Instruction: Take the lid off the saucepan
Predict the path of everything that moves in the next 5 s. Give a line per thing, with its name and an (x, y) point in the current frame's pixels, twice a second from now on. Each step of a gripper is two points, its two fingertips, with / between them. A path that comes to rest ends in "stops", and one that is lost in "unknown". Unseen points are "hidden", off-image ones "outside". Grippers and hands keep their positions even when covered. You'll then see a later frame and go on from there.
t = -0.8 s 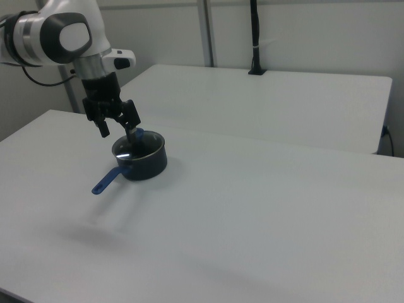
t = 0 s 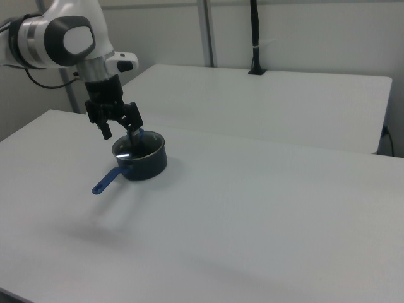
glass lid with blue knob: (138, 145) (138, 145) (138, 145) (138, 145) (138, 145) (142, 145) (152, 147) (162, 149) (171, 194) (171, 204) (170, 207)
robot gripper: (108, 138)/(134, 143) (125, 130)/(153, 134) (128, 133)/(155, 136) (126, 134)/(151, 135) (124, 135)/(147, 134) (128, 136)/(149, 134) (139, 136)/(160, 135) (151, 137)/(171, 137) (160, 183)/(179, 182) (143, 169)/(165, 170) (120, 142)/(145, 145)

